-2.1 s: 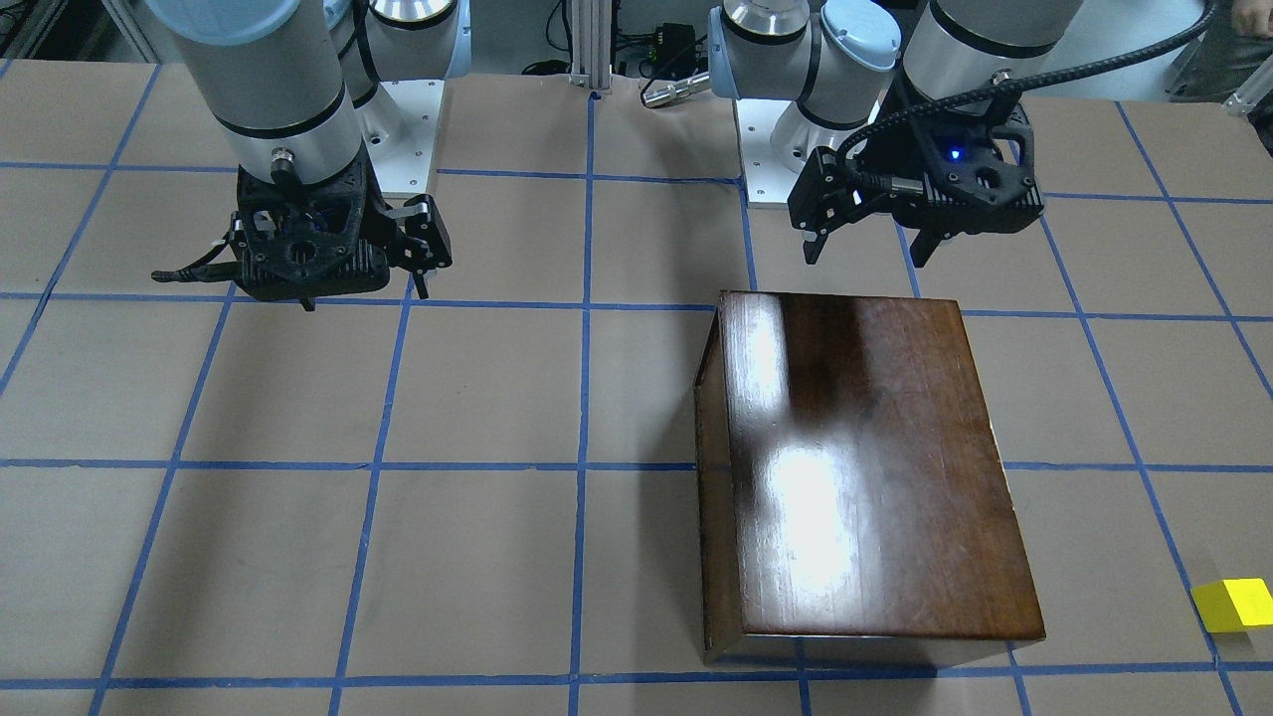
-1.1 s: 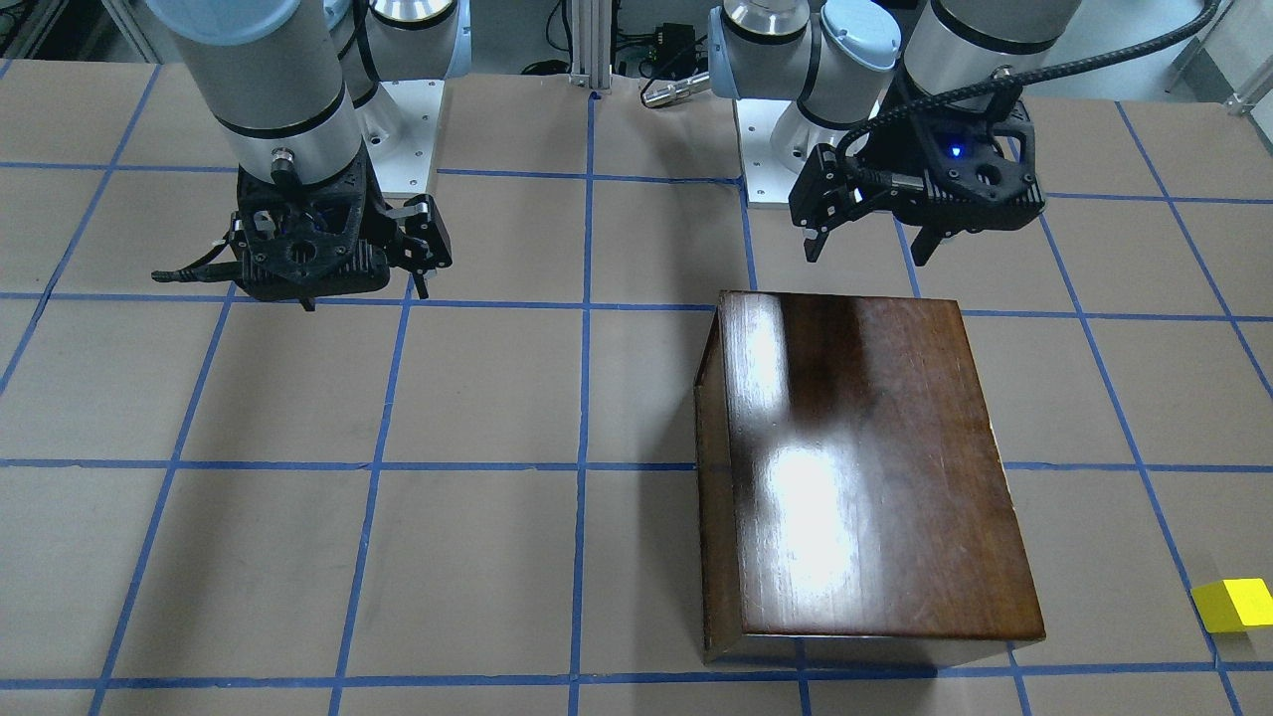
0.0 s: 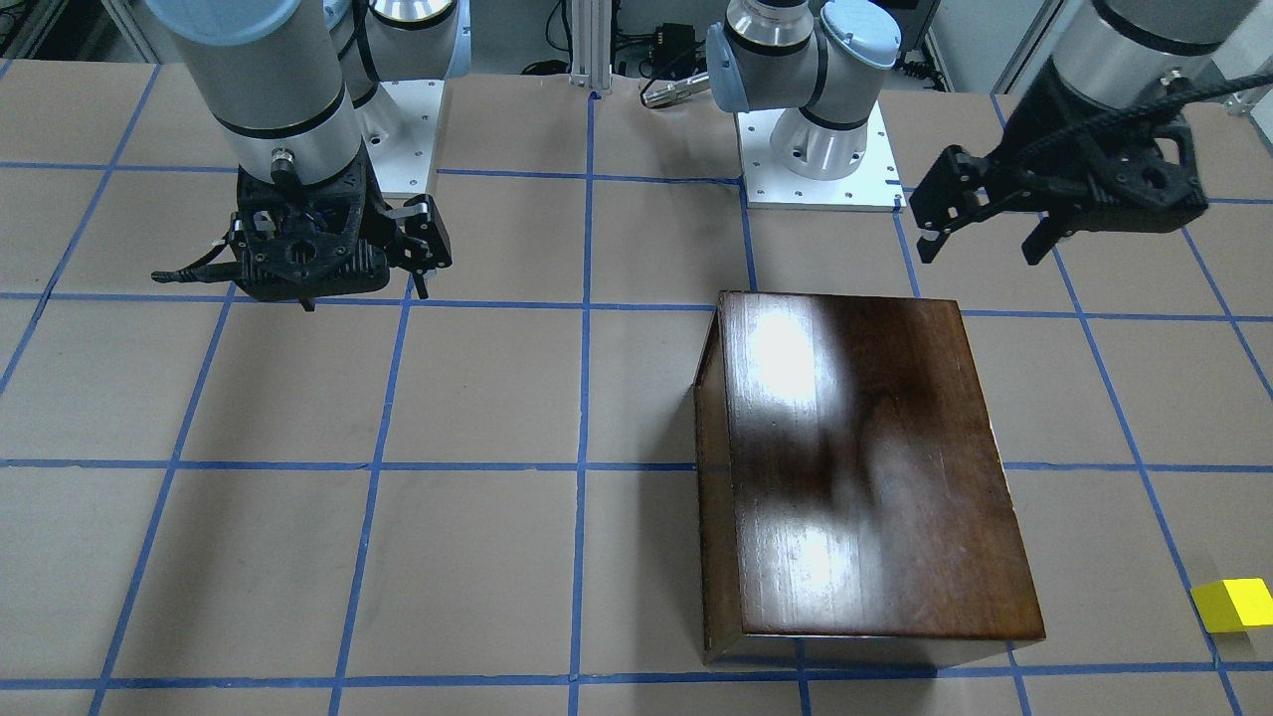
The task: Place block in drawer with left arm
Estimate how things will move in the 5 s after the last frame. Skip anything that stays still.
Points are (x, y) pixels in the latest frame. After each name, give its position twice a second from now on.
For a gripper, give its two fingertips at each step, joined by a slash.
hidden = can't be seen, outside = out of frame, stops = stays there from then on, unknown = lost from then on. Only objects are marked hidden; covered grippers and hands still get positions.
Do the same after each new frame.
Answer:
robot's left gripper: (1025, 258)/(929, 257) (1168, 256)/(1080, 257) (1251, 259)/(1174, 259) (1215, 336)/(1155, 329) (1165, 427)/(1117, 415) (1101, 468)/(1049, 447) (1056, 482)/(1005, 457) (1037, 490)/(987, 465) (1025, 498)/(976, 474) (1027, 501)/(978, 478) (1054, 492)/(1007, 472)

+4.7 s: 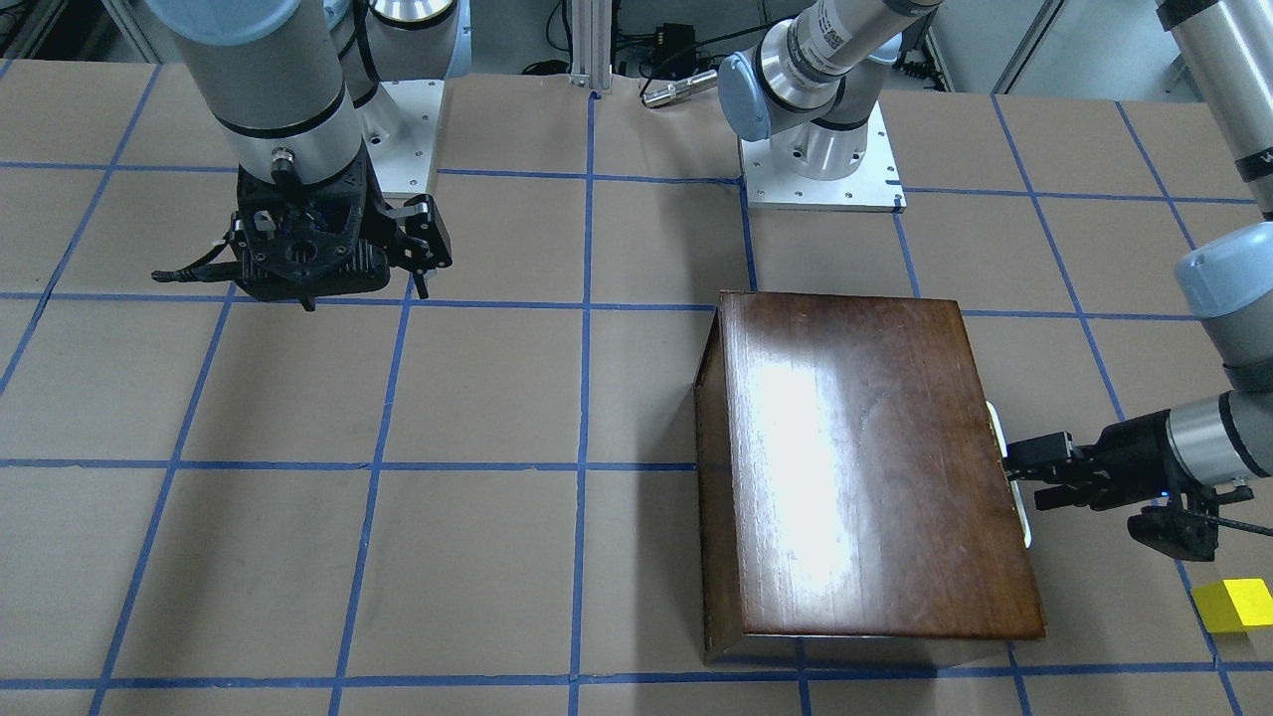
wooden drawer with pale interior: (893, 477) (929, 477) (957, 477) (979, 477) (1001, 477) stops
robot's left gripper: (1034, 499)/(985, 476) (1065, 488)/(1019, 470) (1099, 476)/(1056, 462) (1129, 464)/(1088, 451) (1142, 458)/(1102, 445) (1173, 440)/(1128, 427) (1210, 345)/(1155, 329) (1217, 228)/(1149, 212) (1137, 214)/(1059, 208) (996, 224)/(906, 228) (934, 254)/(839, 255)

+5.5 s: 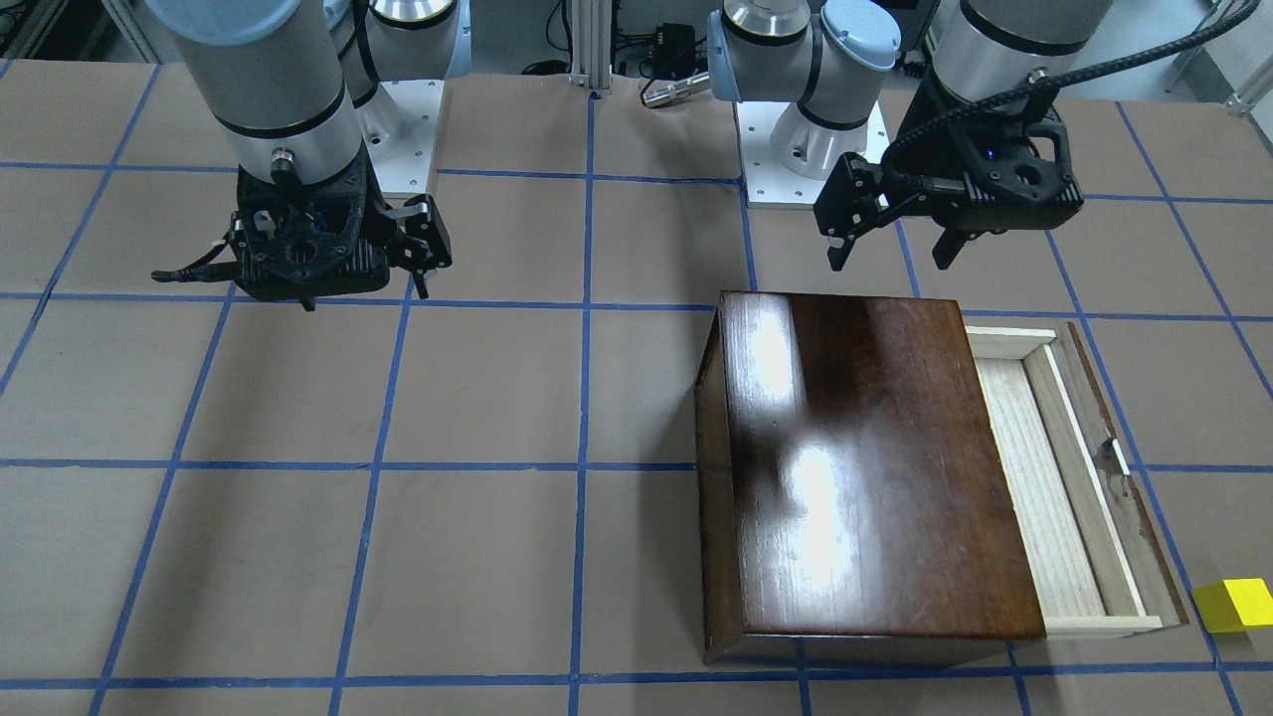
robot's left gripper: (934, 263)/(839, 263) (1028, 256)/(929, 258) (1205, 268)/(1105, 255) outside/(1241, 336) outside outside outside outside outside/(1252, 558) (1263, 640)/(1226, 563) (1249, 641)/(1214, 567)

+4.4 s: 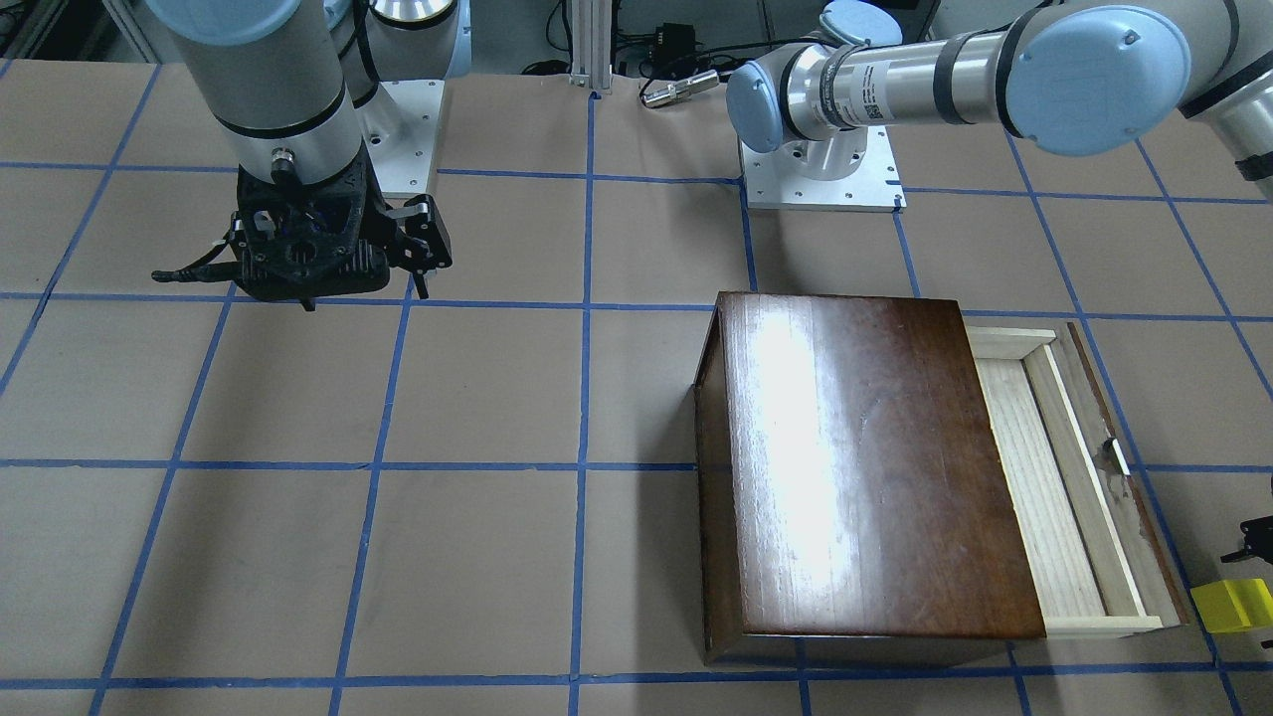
yellow block: (1233, 605) (1233, 605) (1233, 605) (1233, 605) (1232, 606) (1232, 605) (1253, 576) (1269, 542) (1252, 464) (1155, 459) (1040, 478)
robot's left gripper: (1268, 640)/(1230, 562) (1251, 642)/(1215, 566) (1242, 635)/(1214, 575) (1233, 631)/(1213, 587) (1233, 632)/(1213, 587) (1233, 631)/(1213, 587) (1259, 618)/(1237, 572) outside (1238, 465)/(1213, 416) (1090, 491)/(1074, 442) (1042, 508)/(1028, 460)

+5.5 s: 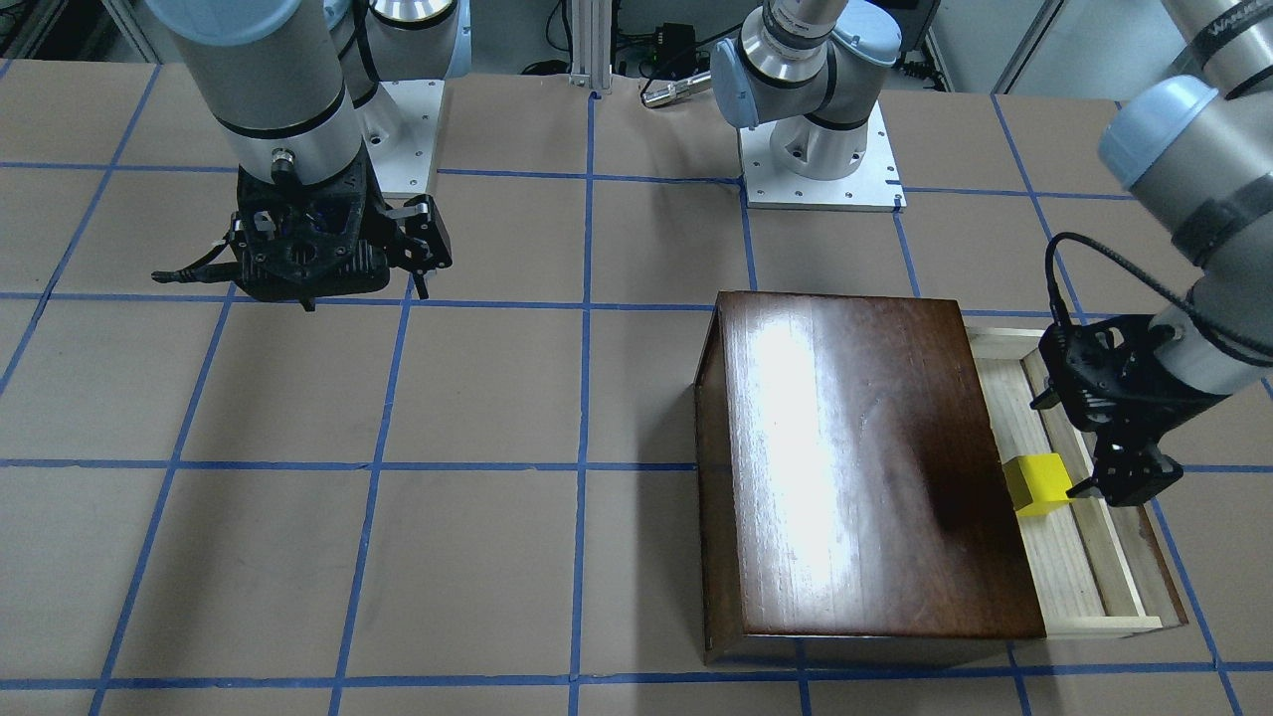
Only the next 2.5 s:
robot's left gripper: (1071, 489)/(1038, 408) (1085, 355)/(1021, 280) (1034, 310)/(936, 267) (903, 300)/(804, 287) (869, 288)/(771, 281) (869, 277)/(771, 269)

